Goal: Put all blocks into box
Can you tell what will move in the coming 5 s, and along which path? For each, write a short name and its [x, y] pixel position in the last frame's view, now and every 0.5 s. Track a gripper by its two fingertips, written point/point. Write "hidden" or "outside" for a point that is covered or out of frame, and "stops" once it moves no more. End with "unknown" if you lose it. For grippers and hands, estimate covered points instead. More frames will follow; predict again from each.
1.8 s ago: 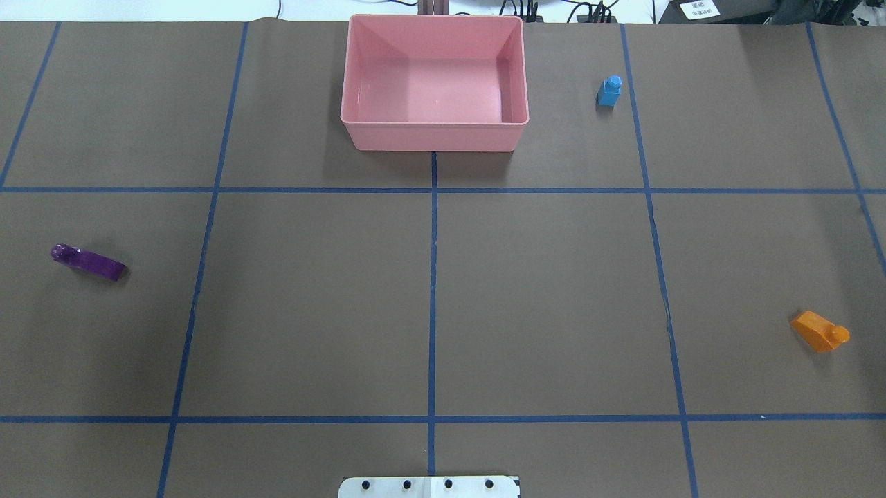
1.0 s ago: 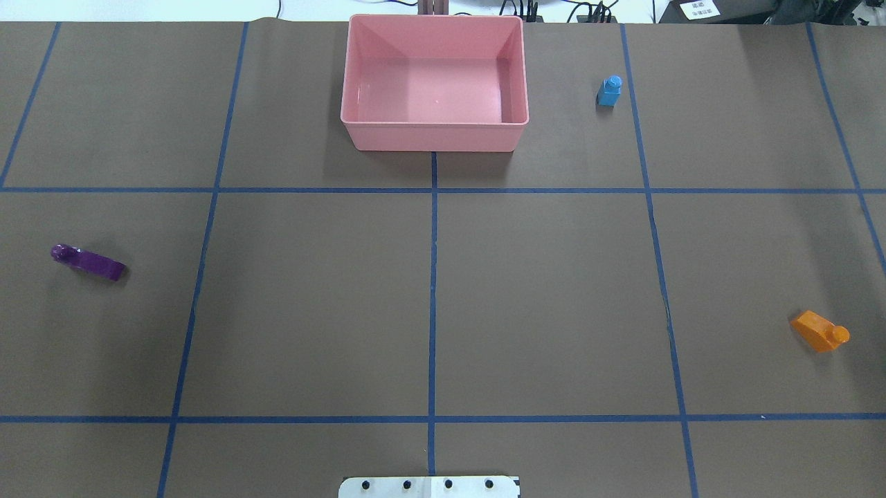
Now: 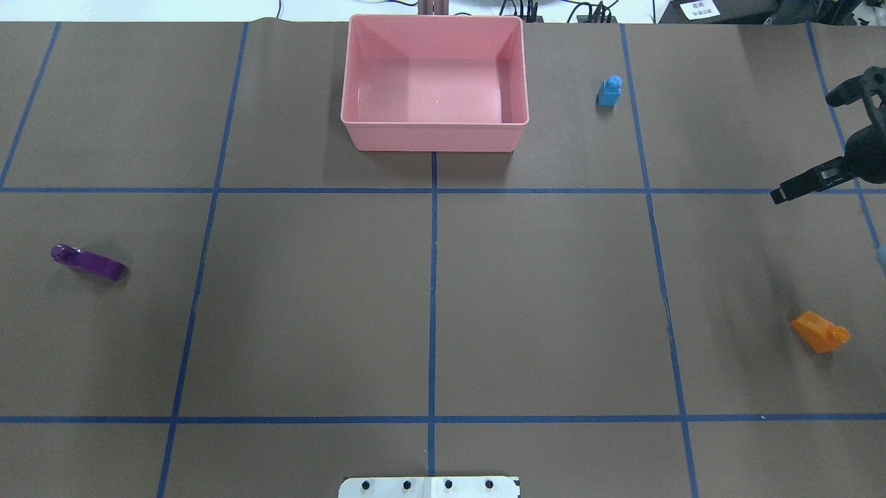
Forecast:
orange block: [820, 331] [820, 331] [820, 331] [820, 331] [820, 331] [822, 327] [827, 271] [781, 197] [729, 120] [676, 49] [617, 23]
robot's left gripper: outside outside outside outside outside outside outside outside outside outside/[23, 190] [23, 256]/[65, 214]
robot's right gripper: [775, 198]/[818, 182] [777, 272]/[819, 253] [796, 324]/[836, 301] [808, 340]/[845, 317] [811, 341]/[829, 330] [815, 335]/[829, 327] [822, 282]/[836, 278] [783, 180]/[800, 180] [720, 95]/[740, 100] [665, 43]/[687, 49] [615, 4]/[637, 11]

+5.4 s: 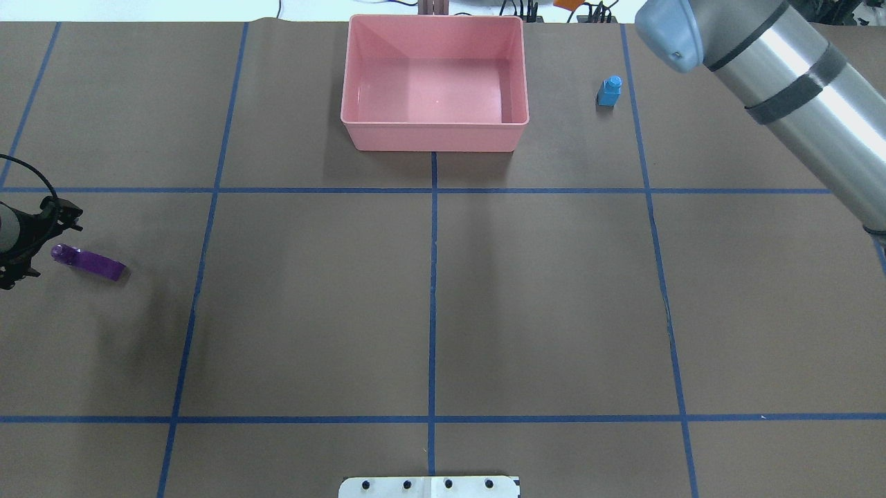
orange block: [568, 1] hidden hidden hidden hidden hidden [467, 85] [464, 95] [461, 106] stops
purple block: [90, 261] [90, 261] [90, 262] [95, 269] [113, 229] [131, 186] [160, 141] [246, 85] [331, 29] [373, 38] [402, 53]
robot's left gripper: [27, 268]/[68, 226] [28, 276]/[69, 235] [44, 277]/[78, 242] [67, 265]/[81, 250] [77, 252]/[93, 238] [100, 193]/[117, 179] [128, 134]/[144, 119] [199, 78]/[214, 61] [303, 25]/[315, 5] [372, 27]/[382, 8] [381, 54]/[391, 38]
robot's right gripper: outside outside outside outside outside [456, 43]/[474, 45] [455, 82]/[474, 83] [445, 52]/[495, 60] [497, 4]/[553, 6] [564, 23]/[616, 19] [589, 62]/[637, 56]

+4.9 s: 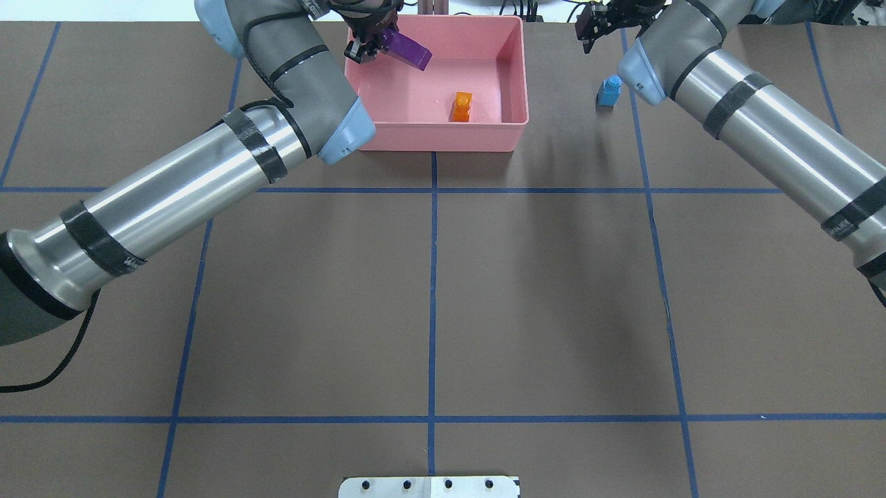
purple block: [401, 47] [406, 67] [417, 87] stops
small blue block: [609, 91] [609, 91] [609, 91] [609, 91] [609, 91] [609, 78] [607, 54] [589, 27] [546, 13] [503, 22] [472, 46]
robot's left gripper: [379, 47]/[389, 30] [383, 62]/[393, 46] [381, 74]/[402, 45] [380, 85]/[412, 45] [375, 82]/[413, 45] [277, 130]/[325, 96] [155, 184]/[215, 156] [51, 241]/[123, 227] outside/[75, 294] outside/[29, 368] outside
robot's right gripper: [585, 50]/[634, 45] [592, 82]/[638, 76] [593, 95]/[638, 87] [592, 90]/[633, 82] [599, 90]/[621, 85] [601, 88]/[618, 85] [600, 52]/[617, 50] [581, 23]/[600, 21] outside [479, 17]/[499, 20] [459, 43]/[478, 45]

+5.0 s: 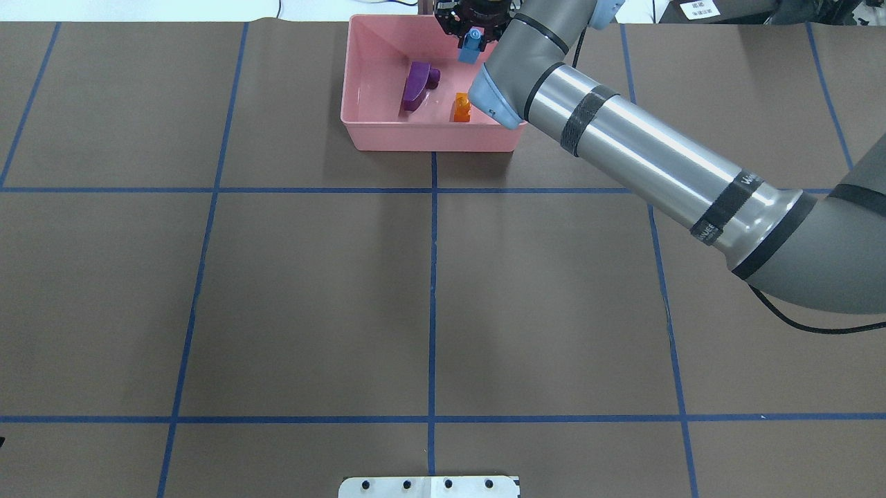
small blue block: [472, 46] [481, 66] hidden [489, 73] stops
robot's right gripper: [459, 43]/[478, 45] [447, 37]/[484, 42] [441, 22]/[494, 31] [490, 46]/[548, 52] [546, 83]/[610, 79] [584, 100]/[649, 92] [606, 99]/[672, 89] [679, 116]/[745, 100] [764, 120]/[828, 101] [789, 113]/[854, 94] [801, 107]/[866, 89]

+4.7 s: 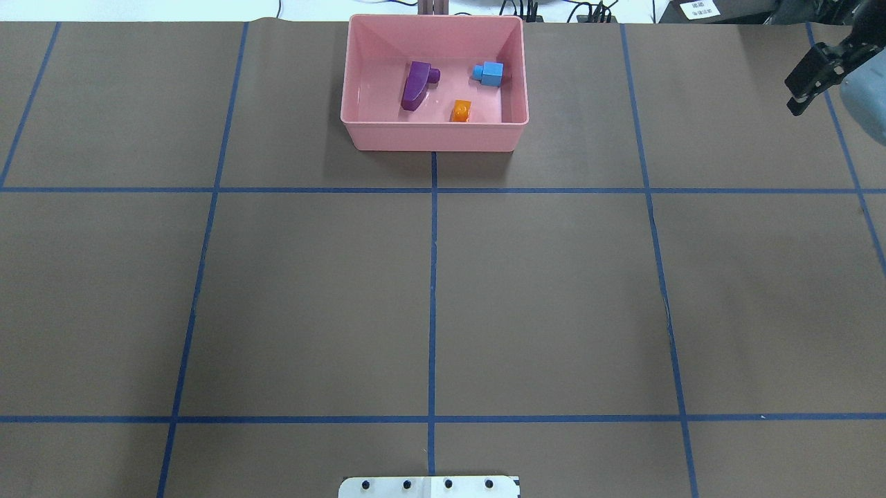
long blue studded block: hidden hidden hidden hidden [205, 495] [215, 472] [250, 380] [283, 283] [335, 170] [370, 86] [404, 4]
robot's left gripper: outside outside outside outside outside [191, 466]/[204, 462] [228, 352]/[239, 345] [251, 261]/[261, 251] [299, 155]/[308, 141] [330, 55]/[338, 39] outside
robot's right gripper: [793, 111]/[857, 92] [809, 105]/[875, 86] [815, 106]/[881, 87] [865, 124]/outside outside outside outside outside outside outside outside

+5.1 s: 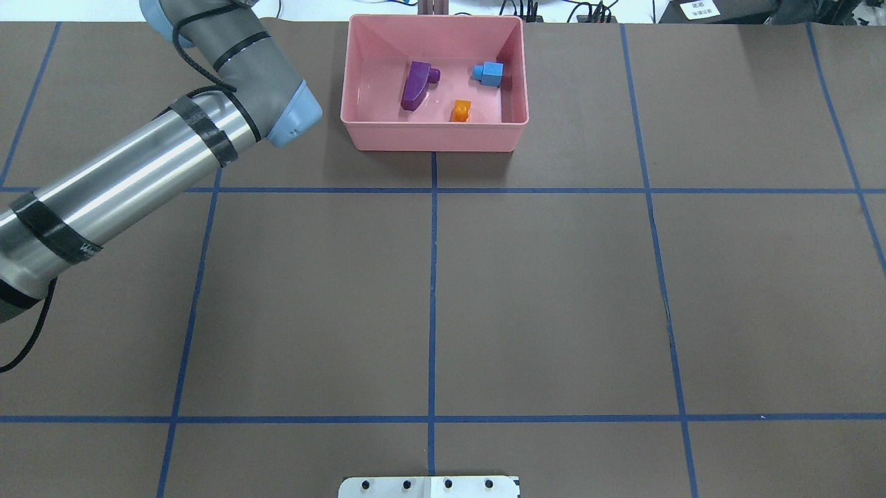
long blue studded block: hidden [396, 9] [401, 46] [397, 56] stops
robot's left gripper: outside outside [371, 30]/[380, 7] [364, 45]/outside [367, 38]/outside [369, 36]/outside [372, 36]/outside [375, 36]/outside [366, 41]/outside [333, 53]/[363, 5] [249, 66]/[294, 35]

